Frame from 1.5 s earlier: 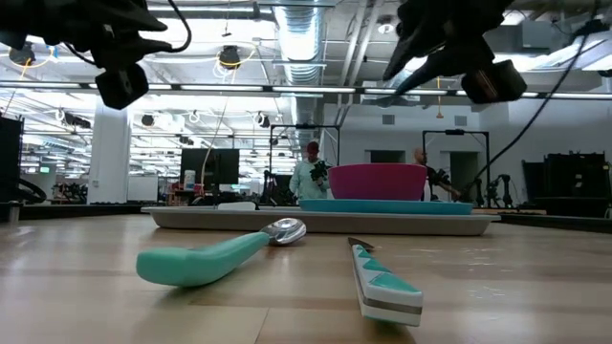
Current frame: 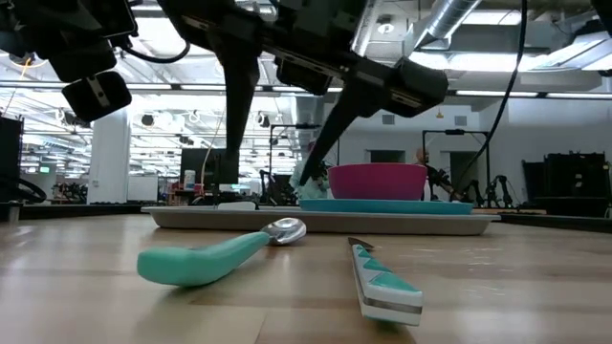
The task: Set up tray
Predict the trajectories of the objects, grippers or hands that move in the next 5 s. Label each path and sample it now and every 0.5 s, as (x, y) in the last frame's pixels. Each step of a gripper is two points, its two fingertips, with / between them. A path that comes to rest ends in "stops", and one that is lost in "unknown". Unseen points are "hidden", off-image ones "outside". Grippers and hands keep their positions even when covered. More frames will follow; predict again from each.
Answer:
spoon with teal handle: (220, 253) (219, 253) (218, 253) (220, 225) (223, 179) (226, 132) (234, 139) (237, 149) (230, 166) (236, 170) (236, 171)
robot's left gripper: (106, 49)/(98, 33) (107, 51)/(99, 35) (107, 51)/(99, 35) (107, 51)/(99, 35) (107, 51)/(99, 35) (105, 57)/(98, 42) (113, 62)/(106, 47) (120, 65)/(114, 51) (121, 66)/(114, 51) (123, 67)/(117, 53) (125, 68)/(119, 54)
robot's right gripper: (237, 159)/(300, 182) (235, 212)/(290, 229) (239, 225)/(284, 238) (247, 269)/(283, 278) (259, 260)/(268, 262) (230, 143)/(237, 145) (240, 144)/(245, 146) (243, 145)/(246, 147) (234, 166)/(238, 169) stops

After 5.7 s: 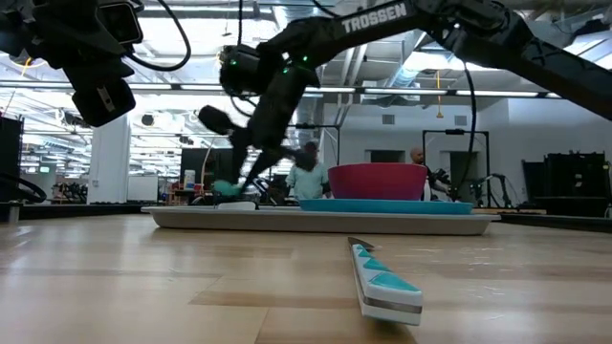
spoon with teal handle: (229, 188) (226, 201) hidden hidden hidden hidden hidden hidden hidden hidden hidden
robot's right gripper: (230, 189)/(234, 191) (229, 204)/(233, 205) (236, 203)/(241, 205) (232, 201)/(239, 205) (226, 195)/(247, 205) (237, 127)/(259, 138) (260, 15)/(296, 34) (367, 7)/(429, 19) (341, 139)/(402, 151) (334, 216)/(395, 230) (346, 282)/(404, 292)

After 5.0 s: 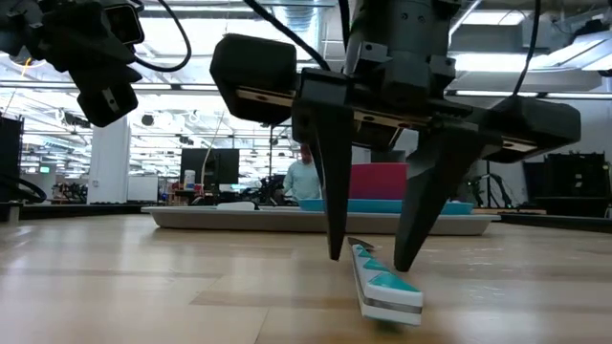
knife with white and teal handle: (382, 282) (329, 234) (276, 186) (188, 185) (76, 240) stops
robot's left gripper: (138, 75)/(133, 63) (140, 76)/(135, 64) (141, 77)/(137, 65) (135, 88)/(131, 76) (133, 87)/(129, 75) (104, 107)/(99, 94) (118, 95)/(114, 82) (148, 97)/(148, 85) (146, 118)/(150, 107) stops
robot's right gripper: (346, 282)/(404, 292) (365, 288)/(377, 290) (299, 245)/(303, 246) (235, 145)/(236, 145) (226, 127)/(226, 127) (216, 19)/(217, 20) outside outside outside outside outside

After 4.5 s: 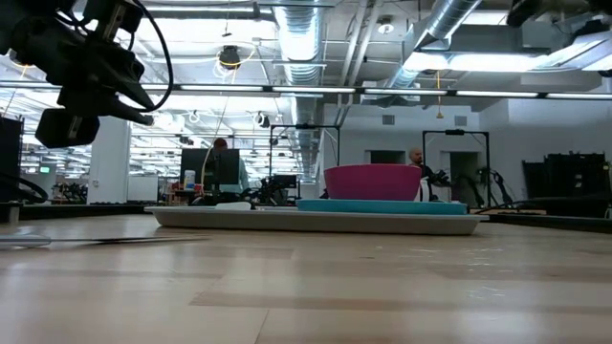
robot's left gripper: (147, 120)/(152, 110) (147, 120)/(152, 109) (147, 120)/(152, 109) (147, 120)/(152, 109) (146, 120)/(151, 109) (146, 120)/(151, 109) (133, 105)/(137, 92) (101, 146)/(104, 139) (45, 168)/(45, 165) outside outside
robot's right gripper: outside outside outside outside outside (502, 61)/(502, 61) (500, 72)/(500, 72) stops

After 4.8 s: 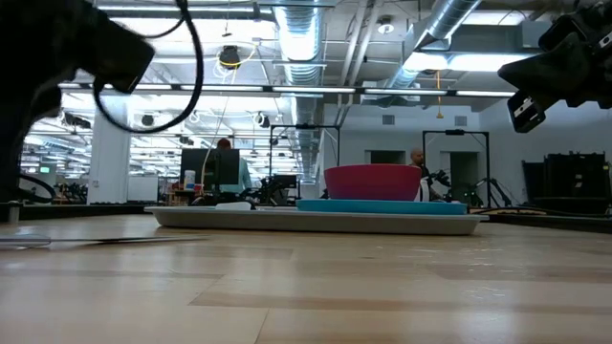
knife with white and teal handle: (76, 240) (75, 239) (73, 238) (113, 206) (164, 166) (237, 156) (251, 185) (250, 201) hidden hidden hidden
robot's left gripper: outside outside outside outside (157, 133)/(159, 132) (245, 153)/(246, 153) (260, 183)/(261, 183) (255, 194)/(256, 194) (249, 210)/(251, 210) (255, 209)/(258, 208) (254, 209)/(258, 209)

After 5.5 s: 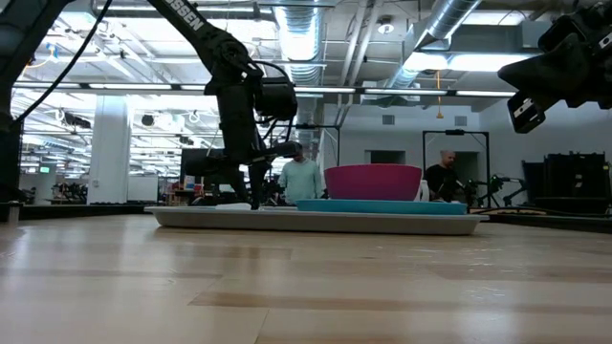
robot's left gripper: (249, 210)/(254, 209) (253, 204)/(266, 201) (225, 185)/(238, 185) (223, 201)/(236, 202) (216, 211)/(230, 212) (212, 210)/(225, 212) (213, 219)/(227, 220) (219, 219)/(223, 219) (217, 218)/(224, 219) (214, 218)/(229, 220) (224, 212)/(238, 213)

